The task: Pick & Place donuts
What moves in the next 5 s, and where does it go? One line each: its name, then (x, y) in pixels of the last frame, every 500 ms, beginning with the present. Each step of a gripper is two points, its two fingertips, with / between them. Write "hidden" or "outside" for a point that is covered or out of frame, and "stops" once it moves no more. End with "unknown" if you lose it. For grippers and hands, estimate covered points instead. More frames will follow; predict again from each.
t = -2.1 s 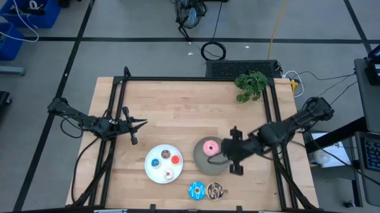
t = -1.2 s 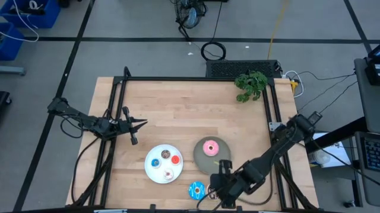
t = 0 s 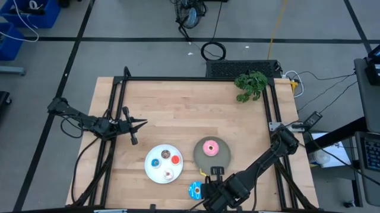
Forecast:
robot's right gripper: (212, 191)/(212, 191) (214, 194)/(213, 187) (213, 196)/(212, 186) (215, 191)/(214, 182) (214, 190)/(213, 182) (215, 190)/(214, 182) (215, 187)/(214, 183) (215, 185)/(215, 184) (217, 181)/(217, 181) (231, 166)/(231, 166) (232, 165)/(232, 165)

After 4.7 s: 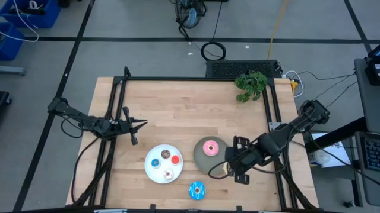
chocolate donut with white drizzle: (232, 169) (230, 167) (227, 161) (224, 158) (223, 158) (221, 159) (220, 160) (219, 161) stops
robot's right gripper: (232, 165)/(232, 165) (231, 163)/(231, 162) (226, 159)/(227, 158) (223, 155)/(223, 155) (222, 155)/(223, 155) (219, 156)/(219, 155) (221, 159)/(221, 159) (220, 159)/(221, 159) (216, 160)/(216, 158) (214, 159)/(216, 153) (212, 154)/(214, 147)

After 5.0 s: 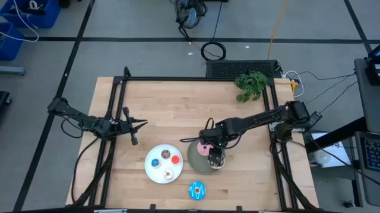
robot's right gripper: (212, 153)/(214, 146) (210, 147)/(211, 142) (217, 150)/(217, 150) (208, 161)/(208, 161) (207, 166)/(207, 166) (202, 167)/(202, 167) (197, 167)/(197, 167) (190, 185)/(190, 185) (190, 189)/(189, 181) (193, 191)/(191, 183) (196, 190)/(195, 182)

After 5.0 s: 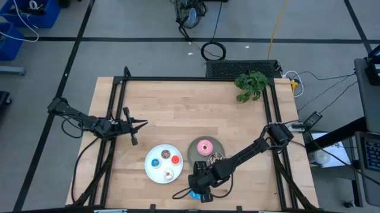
large blue donut: (197, 191) (198, 191) (196, 188) (195, 178) (195, 166) (198, 162) stops
robot's right gripper: (196, 190)/(195, 182) (197, 189)/(196, 182) (196, 186)/(196, 186) (192, 177)/(192, 177) (194, 160)/(194, 159) (196, 158)/(196, 157) (200, 159)/(200, 158) (198, 161)/(199, 156) (199, 159)/(199, 152) (210, 141)/(210, 136) (230, 136)/(230, 136)

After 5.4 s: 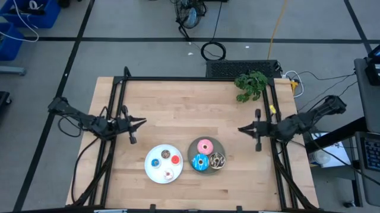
robot's left gripper: (147, 118)/(147, 119) (146, 125)/(146, 126) (149, 120)/(149, 122) (150, 123)/(150, 125) stops
robot's right gripper: (239, 128)/(239, 128) (247, 123)/(247, 123) (243, 119)/(243, 119) (239, 119)/(239, 119) stops

